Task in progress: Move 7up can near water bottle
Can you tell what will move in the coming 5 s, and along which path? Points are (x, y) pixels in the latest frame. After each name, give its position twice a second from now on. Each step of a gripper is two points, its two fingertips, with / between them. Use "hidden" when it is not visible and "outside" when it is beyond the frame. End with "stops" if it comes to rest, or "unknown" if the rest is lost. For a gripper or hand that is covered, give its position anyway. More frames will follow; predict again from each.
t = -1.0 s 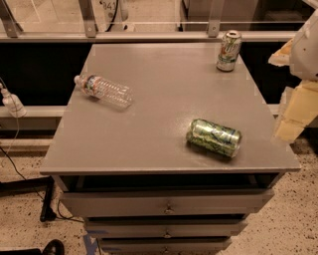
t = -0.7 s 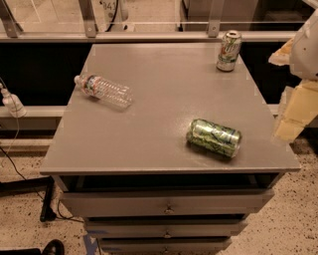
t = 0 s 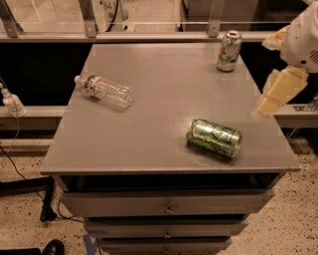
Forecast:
white and green 7up can: (229, 51) (229, 51) (229, 51) (229, 51) (229, 51) (229, 51) (229, 51) (232, 49) (238, 43) (227, 41) (206, 47)
robot gripper: (257, 116)/(263, 44) (238, 94)/(258, 33) (229, 75)/(253, 28) (226, 62)/(246, 30) (222, 50)/(238, 33) (215, 52)/(230, 35) (212, 54)/(225, 38) (219, 50)/(225, 40) (225, 45)/(232, 36) (214, 43)/(220, 34) (194, 50)/(201, 39)

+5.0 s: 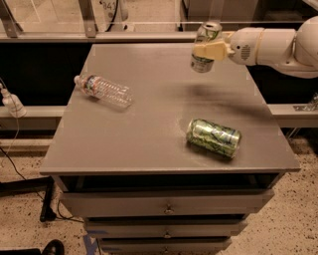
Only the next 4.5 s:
white and green 7up can: (206, 47) (180, 61) (161, 70) (149, 77) (146, 81) (147, 83) (147, 84) (147, 85) (148, 88) (148, 88)
robot gripper: (194, 50)/(201, 39) (168, 64)/(176, 51) (149, 74)/(158, 59) (137, 83)/(146, 65) (134, 87)/(143, 69) (135, 88)/(143, 71) (135, 89)/(144, 72) (134, 93)/(147, 69) (137, 103)/(156, 63) (158, 101)/(175, 62)

